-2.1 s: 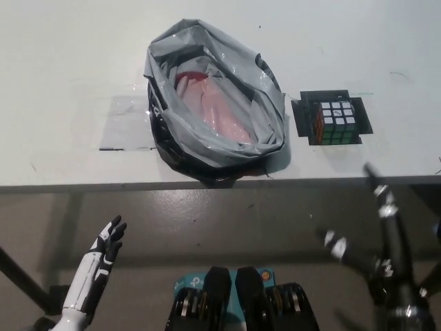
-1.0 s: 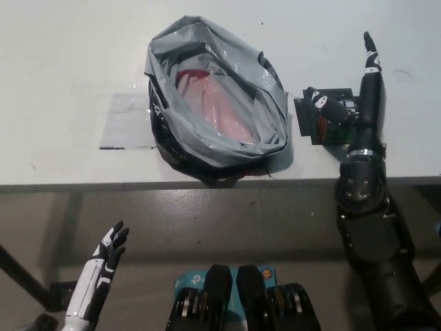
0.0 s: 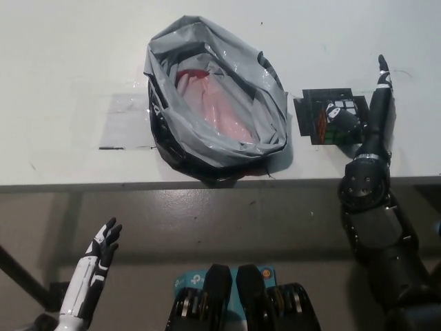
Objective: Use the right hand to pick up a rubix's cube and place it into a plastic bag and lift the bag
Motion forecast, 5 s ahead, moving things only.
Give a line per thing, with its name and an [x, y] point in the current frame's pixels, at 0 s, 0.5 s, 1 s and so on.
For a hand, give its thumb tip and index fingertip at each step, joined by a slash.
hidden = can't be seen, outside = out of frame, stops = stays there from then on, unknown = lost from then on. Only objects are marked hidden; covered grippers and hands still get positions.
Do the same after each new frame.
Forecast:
Rubik's cube: [338, 122] [338, 122] [338, 122] [338, 122] [338, 122] [338, 122] [344, 117] [346, 116] [349, 114] [359, 109] [353, 120]
left robot hand: [116, 245]/[114, 219] [116, 241]/[114, 215] [115, 237]/[113, 212] [114, 237]/[112, 211] [114, 237]/[112, 212] [114, 237]/[112, 212] [114, 237]/[112, 212] [114, 236]/[112, 210] [114, 233]/[113, 208] stops
right robot hand: [327, 104]/[381, 56] [306, 90]/[366, 41] [300, 101]/[358, 54] [321, 106]/[378, 51] [322, 109]/[379, 54] [317, 136]/[369, 89] [324, 129]/[374, 83] [324, 122]/[376, 78] [329, 119]/[373, 84] [354, 97]/[373, 87] [367, 84]/[378, 82]

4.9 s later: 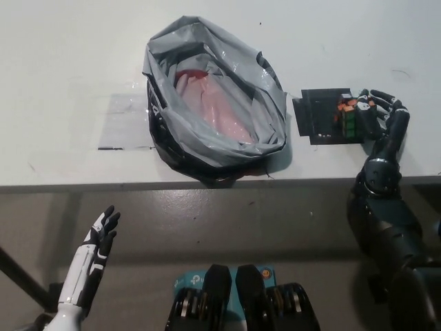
Rubik's cube: [357, 117] [340, 134] stops
left robot hand: [114, 232]/[113, 206] [114, 229]/[112, 204] [115, 226]/[113, 201] [115, 227]/[113, 202] [115, 227]/[113, 202] [115, 227]/[113, 201] [114, 223]/[112, 198] [114, 223]/[112, 198] [114, 223]/[112, 198] [115, 221]/[113, 197] [115, 220]/[113, 195]
right robot hand: [364, 91]/[371, 92] [381, 55]/[404, 42] [389, 24]/[409, 8] [363, 58]/[413, 32] [345, 130]/[394, 77] [307, 154]/[346, 83] [300, 148]/[322, 73] [320, 135]/[344, 59] [307, 141]/[334, 67] [302, 154]/[328, 86] [305, 146]/[330, 81]

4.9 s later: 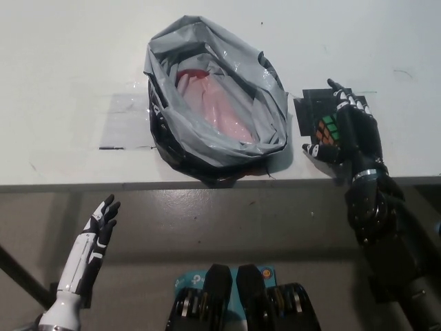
Rubik's cube: [337, 133] [337, 133] [336, 132] [333, 126] [334, 120] [348, 114] [369, 108] [361, 96] hidden hidden [226, 22]
left robot hand: [115, 220]/[113, 195] [115, 218]/[113, 193] [115, 217]/[113, 192] [115, 213]/[113, 189] [115, 209]/[113, 184] stops
right robot hand: [304, 146]/[329, 81] [309, 143]/[335, 81] [312, 139]/[338, 84] [313, 126]/[339, 93] [319, 112]/[336, 94] [338, 102]/[356, 90] [370, 85]/[383, 90] [373, 74]/[376, 79] [317, 28]/[326, 30] [254, 0]/[267, 0] [218, 3]/[234, 4]

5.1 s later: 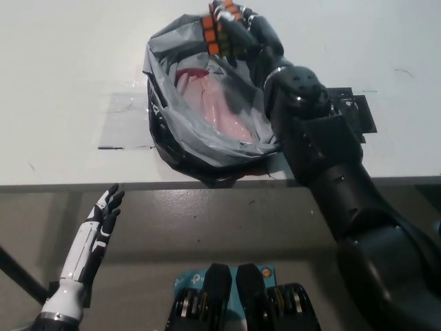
Rubik's cube: [224, 31] [195, 65] [182, 80] [200, 87] [203, 88] [203, 88] [203, 88] [210, 88] [225, 90] [229, 93] [235, 94]
grey and black plastic bag: [215, 101] [215, 101] [207, 100] [209, 98] [209, 98] [209, 98] [212, 97] [222, 95] [235, 93] [242, 77] [247, 78]
left robot hand: [118, 210]/[117, 184] [119, 208]/[118, 183] [120, 205]/[118, 180] [120, 205]/[118, 179] [120, 205]/[118, 179] [121, 204]/[118, 179] [121, 204]/[118, 179] [121, 204]/[118, 178] stops
right robot hand: [216, 4]/[233, 6] [200, 40]/[215, 11] [181, 63]/[197, 15] [203, 9]/[235, 2] [248, 56]/[275, 8] [241, 84]/[265, 34] [236, 89]/[260, 39] [273, 100]/[288, 69] [289, 79]/[305, 55] [291, 23]/[313, 7] [306, 23]/[324, 5]

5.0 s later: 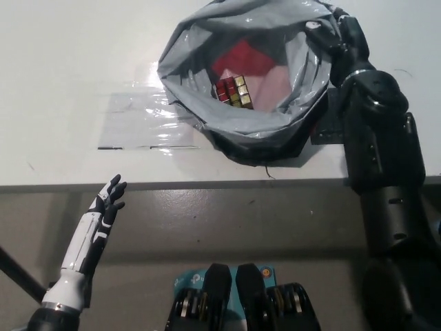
Rubik's cube: [234, 95] [247, 73] [219, 12] hidden hidden hidden [159, 102] [157, 106] stops
grey and black plastic bag: [247, 80] [250, 52] [224, 8] [198, 0] [161, 22] [145, 60] [164, 78] [188, 97] [202, 101] [198, 95] [198, 95]
left robot hand: [123, 203]/[119, 176] [123, 203]/[119, 176] [125, 205]/[120, 176] [125, 205]/[122, 177] [129, 208]/[126, 178] [136, 212]/[129, 180] [140, 213]/[132, 181] [142, 214]/[135, 182] stops
right robot hand: [306, 25]/[324, 6] [314, 0]/[329, 0] [293, 0]/[310, 0] outside outside [197, 0]/[215, 0] [211, 12]/[230, 8] [244, 64]/[264, 38] [275, 74]/[297, 33] [273, 32]/[298, 0] outside

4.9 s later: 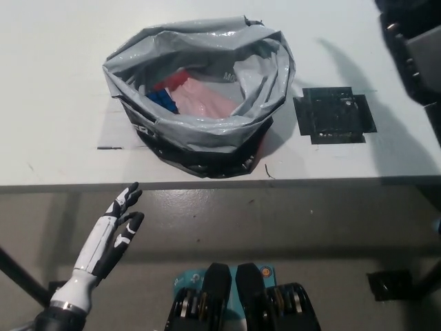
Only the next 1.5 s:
left robot hand: [141, 213]/[137, 183] [136, 208]/[138, 179] [137, 193]/[139, 165] [136, 185]/[136, 156]
right robot hand: outside outside [354, 96]/[396, 1] [321, 195]/[361, 119]

